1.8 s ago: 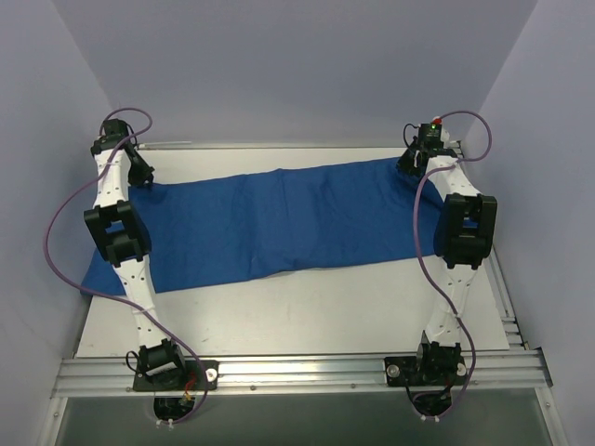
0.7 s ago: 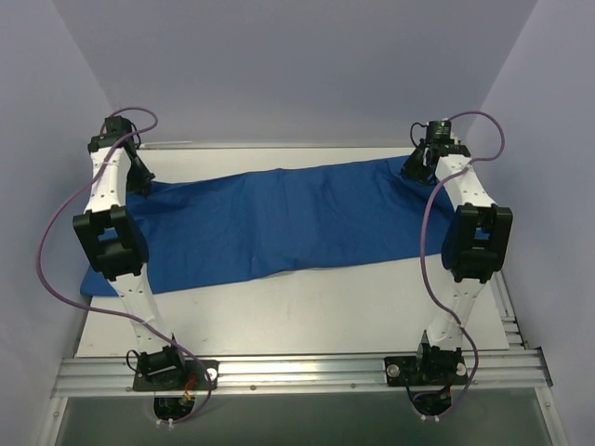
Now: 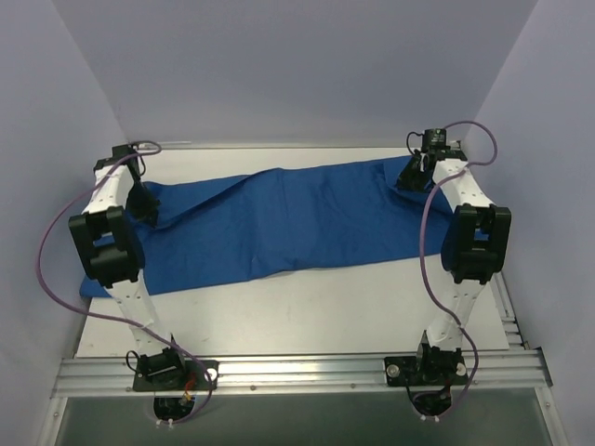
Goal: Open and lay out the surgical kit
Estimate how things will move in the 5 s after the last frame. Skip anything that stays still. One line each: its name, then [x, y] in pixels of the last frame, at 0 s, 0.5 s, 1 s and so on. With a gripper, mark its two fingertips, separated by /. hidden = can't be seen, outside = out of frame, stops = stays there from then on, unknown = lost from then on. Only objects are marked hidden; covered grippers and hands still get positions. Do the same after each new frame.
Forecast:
blue surgical drape: [284, 223] [285, 223] [286, 226] [288, 233] [293, 240] [293, 240] [295, 239] [299, 238] stops
robot's left gripper: [155, 226]/[155, 226] [155, 238]/[155, 238] [151, 270]/[151, 270] [146, 280]/[166, 264] [156, 207]/[156, 207] [171, 199]/[171, 199] [194, 196]/[194, 196] [210, 191]/[213, 187] [170, 182]/[178, 174] [145, 195]/[149, 190] [130, 208]/[135, 205]
robot's right gripper: [397, 186]/[397, 186] [419, 213]/[419, 213] [458, 247]/[458, 247] [455, 264]/[466, 272] [416, 166]/[416, 167] [376, 168]/[376, 168] [383, 180]/[383, 180] [415, 183]/[415, 183] [395, 171]/[395, 171] [384, 172]/[384, 172] [386, 176]/[386, 176]

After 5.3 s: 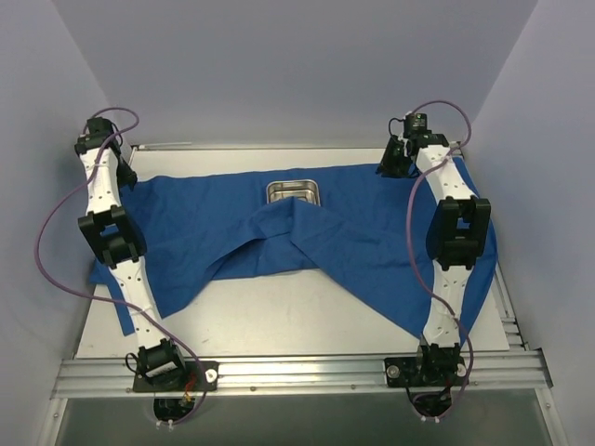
blue surgical drape: [299, 238] [299, 238] [299, 238] [299, 238] [299, 238] [299, 238] [299, 238] [299, 238] [297, 243] [296, 249] [296, 254]
robot's left gripper: [121, 195]/[131, 189] [197, 202]/[204, 199] [220, 211]/[224, 208] [219, 210]/[223, 208] [202, 217]/[216, 210] [226, 219]/[248, 219] [239, 222]/[260, 222] [250, 236]/[250, 236] [242, 281]/[242, 281] [239, 312]/[254, 312] [220, 219]/[220, 219]
robot's right gripper: [377, 172]/[380, 173] [348, 219]/[349, 219] [354, 274]/[354, 274] [359, 285]/[359, 285] [351, 236]/[363, 239] [337, 229]/[350, 230] [357, 226]/[370, 228] [357, 223]/[370, 226] [353, 224]/[366, 226] [361, 225]/[373, 227] [376, 203]/[376, 203]

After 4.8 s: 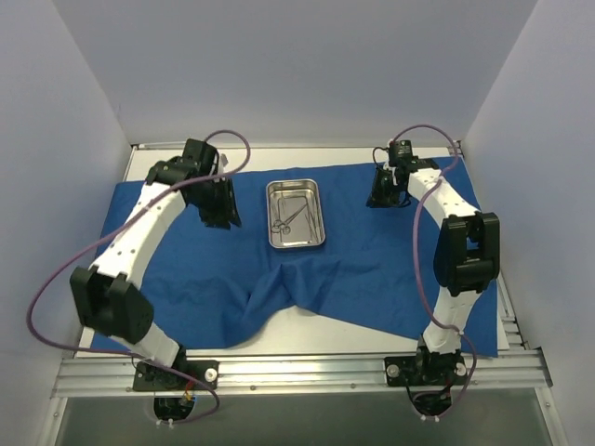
blue surgical drape: [296, 254] [296, 254] [296, 248] [296, 227] [297, 222] [297, 222] [297, 222] [295, 224] [294, 226] [294, 226] [299, 228]
steel instrument tray: [295, 214] [295, 214] [295, 209] [297, 192] [297, 187] stops
robot's left gripper: [230, 227]/[240, 224] [212, 234]/[212, 234] [214, 226]/[215, 226] [219, 201]/[222, 196] [205, 184]/[212, 176] [178, 205]/[186, 200] [188, 255]/[190, 254] [194, 284]/[194, 284] [166, 284]/[166, 284] [196, 232]/[197, 231] [198, 230]/[198, 230]
robot's right gripper: [369, 205]/[370, 205] [377, 211]/[377, 211] [374, 216]/[374, 216] [374, 193]/[374, 193] [377, 190]/[377, 190] [400, 203]/[402, 204] [378, 249]/[378, 249] [383, 267]/[383, 267] [412, 265]/[412, 265] [423, 253]/[423, 253] [465, 270]/[465, 270]

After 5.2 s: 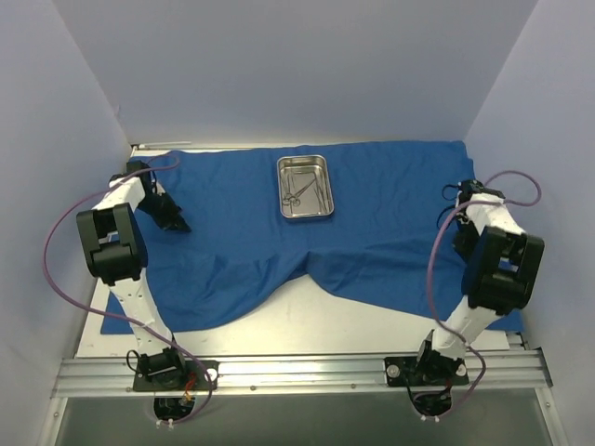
robot's left gripper: [191, 230]/[191, 230] [209, 213]/[209, 212] [214, 222]/[214, 222] [199, 222]/[199, 222] [194, 221]/[195, 221] [195, 216]/[200, 212] [148, 154]/[151, 152] [153, 176]/[153, 176] [144, 182]/[144, 182] stops
robot's right gripper: [466, 263]/[466, 263] [395, 192]/[395, 192] [404, 207]/[404, 207] [396, 208]/[396, 208] [402, 210]/[402, 210] [413, 209]/[413, 209] [375, 205]/[375, 205] [372, 202]/[372, 202] [368, 208]/[368, 208] [391, 212]/[391, 212] [393, 212]/[393, 212]

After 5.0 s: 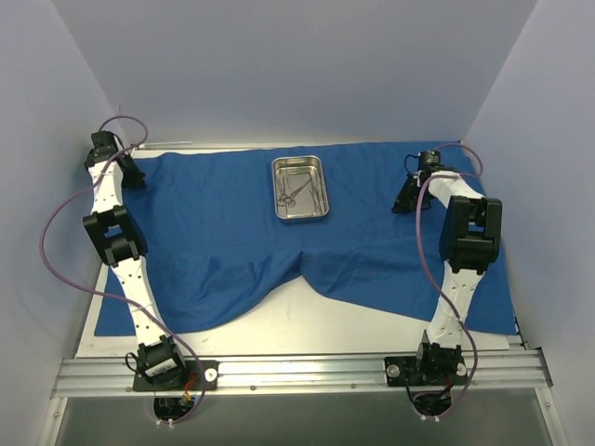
blue surgical drape: [300, 230] [300, 230] [300, 230] [300, 232] [300, 232] [300, 232] [300, 232] [300, 233] [301, 237] [301, 240] [302, 245]
robot's left gripper: [145, 185]/[145, 185] [160, 157]/[160, 157] [157, 176]/[157, 176] [156, 172]/[156, 172] [166, 139]/[166, 139] [197, 197]/[197, 197] [207, 211]/[207, 211] [204, 208]/[204, 208] [195, 205]/[195, 205] [220, 203]/[220, 203] [229, 199]/[229, 199]
robot's right gripper: [393, 212]/[393, 212] [391, 211]/[391, 211] [390, 211]/[390, 211] [389, 214]/[389, 214] [339, 200]/[339, 200] [247, 219]/[247, 219] [238, 253]/[238, 253] [235, 291]/[235, 291] [259, 261]/[259, 261] [322, 269]/[322, 269] [323, 294]/[323, 294]

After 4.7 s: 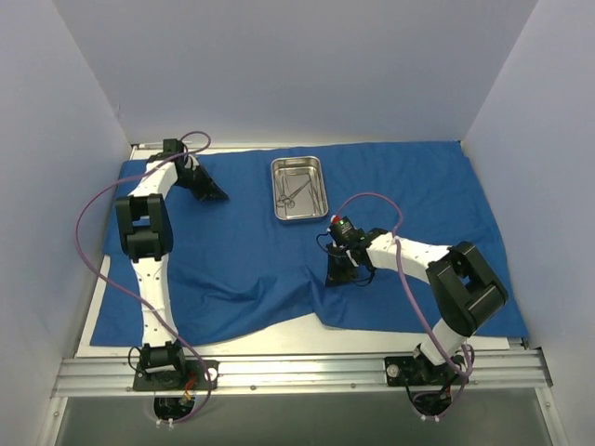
robot's left gripper: [228, 198]/[228, 198] [224, 195]/[224, 195] [211, 190]/[211, 190] [220, 208]/[220, 208] [217, 192]/[217, 192] [204, 182]/[204, 182] [188, 205]/[188, 205] [190, 221]/[190, 221] [190, 207]/[190, 207] stops
robot's right gripper: [327, 285]/[327, 285] [338, 314]/[338, 314] [329, 242]/[329, 242] [372, 217]/[372, 217] [368, 222]/[368, 222] [359, 218]/[359, 218] [361, 220]/[361, 220] [360, 241]/[360, 241] [351, 232]/[351, 232] [351, 230]/[351, 230] [355, 228]/[355, 228]

